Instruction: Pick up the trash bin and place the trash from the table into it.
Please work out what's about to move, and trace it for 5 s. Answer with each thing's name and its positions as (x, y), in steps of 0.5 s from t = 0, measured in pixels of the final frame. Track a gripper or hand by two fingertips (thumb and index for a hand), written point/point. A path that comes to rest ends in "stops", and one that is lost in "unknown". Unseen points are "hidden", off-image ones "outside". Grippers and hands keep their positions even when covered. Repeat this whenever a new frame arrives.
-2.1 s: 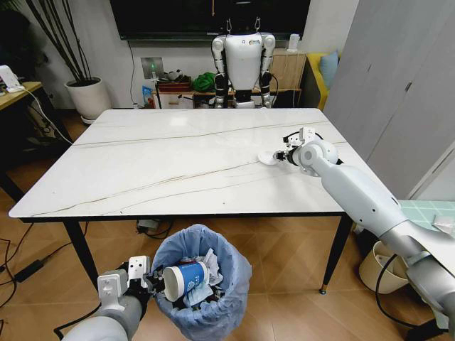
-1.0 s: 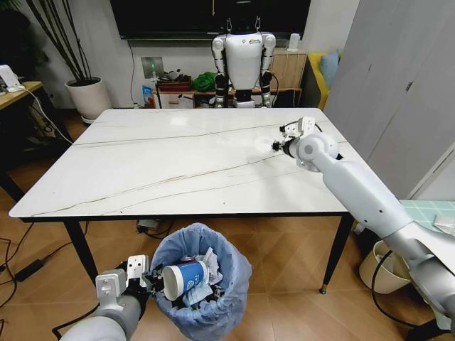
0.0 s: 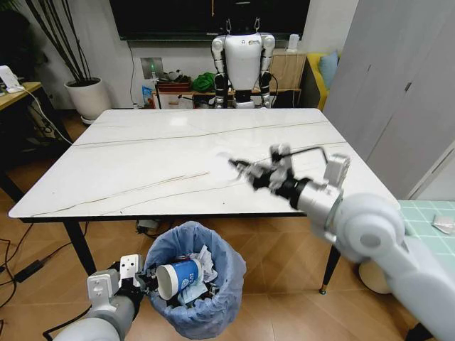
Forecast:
white plastic cup lid: (225, 168) (202, 243) (194, 258) (211, 267) (213, 270) (212, 272) (211, 272) (211, 274) (209, 274) (207, 272) (205, 273)
cream wastebasket: (386, 267) (386, 267) (386, 267) (386, 267) (386, 267) (386, 267) (386, 267) (388, 266) (390, 264) (393, 262) (395, 260)
robot's left gripper: (154, 265)/(154, 265) (156, 262)/(156, 262) (162, 261)/(162, 261) (164, 264)/(165, 264) (163, 267)/(163, 267) (162, 268)/(162, 268) (159, 267)/(159, 267) (161, 268)/(161, 268) (159, 269)/(159, 269) (157, 267)/(158, 267) (154, 268)/(154, 268)
robot's right gripper: (231, 163)/(230, 163) (212, 228)/(212, 229) (204, 245)/(202, 246) (217, 228)/(201, 239) (271, 181)/(243, 189) (314, 192)/(283, 197) (327, 208)/(295, 207) (335, 209)/(301, 206) (339, 214)/(305, 211) stops

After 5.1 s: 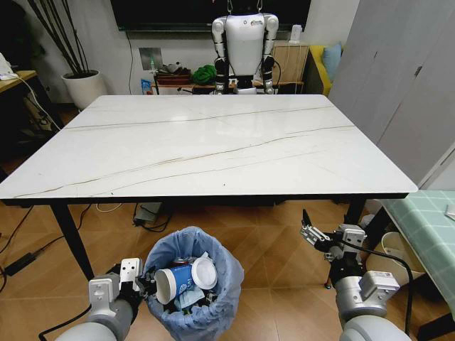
white plastic cup lid: (204, 273) (203, 274) (200, 275) (200, 275) (198, 273) (193, 271) stops
trash bin with blue liner: (194, 284) (193, 285) (189, 286) (189, 286) (187, 285) (182, 284) stops
cream wastebasket: (396, 260) (399, 258) (402, 256) (404, 254) (407, 252) (410, 249) (414, 247) (417, 244) (420, 242) (422, 239) (424, 237)
robot's left gripper: (153, 268)/(154, 268) (153, 268)/(153, 268) (149, 270)/(150, 270) (150, 270)/(150, 270) (148, 270)/(149, 270) (142, 269)/(142, 269) (141, 270)/(141, 270) stops
robot's right gripper: (341, 215)/(306, 211) (342, 215)/(307, 211) (341, 215)/(306, 211) (341, 216)/(306, 212) (335, 217)/(302, 213) (330, 219)/(297, 216) stops

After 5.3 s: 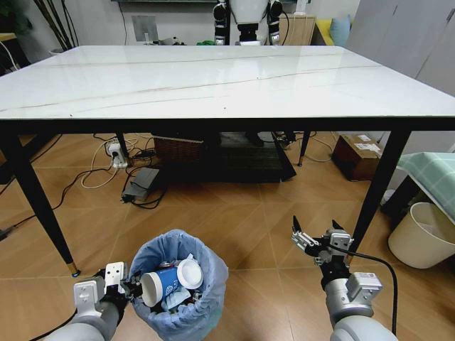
white plastic cup lid: (190, 274) (190, 274) (176, 273) (164, 274) (163, 280) (163, 284) stops
trash bin with blue liner: (178, 286) (178, 286) (164, 287) (153, 289) (152, 293) (152, 297) stops
cream wastebasket: (426, 235) (429, 232) (421, 237) (415, 240) stops
human hand: outside outside outside (422, 233)/(419, 226) (437, 214)/(434, 207) outside outside outside outside outside outside
robot's left gripper: (139, 272)/(139, 272) (139, 272)/(139, 272) (135, 272)/(136, 272) (114, 286)/(114, 286) (115, 292)/(115, 292) (115, 294)/(115, 294) (111, 293)/(121, 289) (101, 280)/(129, 273) (110, 226)/(145, 231) (119, 220)/(153, 228) (117, 222)/(152, 230)

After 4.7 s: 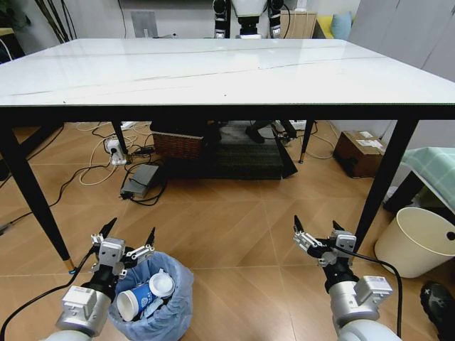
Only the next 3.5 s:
human hand: outside outside (412, 237)/(403, 230) (422, 243)/(414, 235) (415, 239)/(406, 231) (415, 241)/(407, 234) (422, 248)/(414, 242) (424, 252)/(416, 245)

